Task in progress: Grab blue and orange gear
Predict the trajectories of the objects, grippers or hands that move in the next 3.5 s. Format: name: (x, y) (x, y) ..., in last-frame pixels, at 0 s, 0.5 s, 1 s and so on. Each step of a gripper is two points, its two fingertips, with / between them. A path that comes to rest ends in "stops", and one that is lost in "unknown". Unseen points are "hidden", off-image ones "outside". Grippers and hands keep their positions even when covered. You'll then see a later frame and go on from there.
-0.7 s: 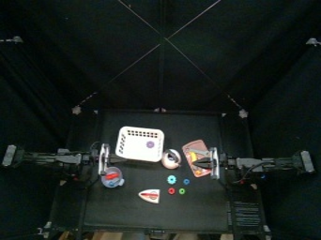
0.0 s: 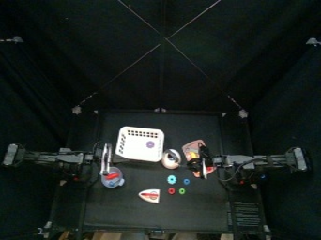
robot's right gripper: (184, 166)/(184, 166) (185, 174)/(185, 173) (177, 179)/(177, 178) (171, 183)/(174, 176) (170, 185)/(174, 174) stops

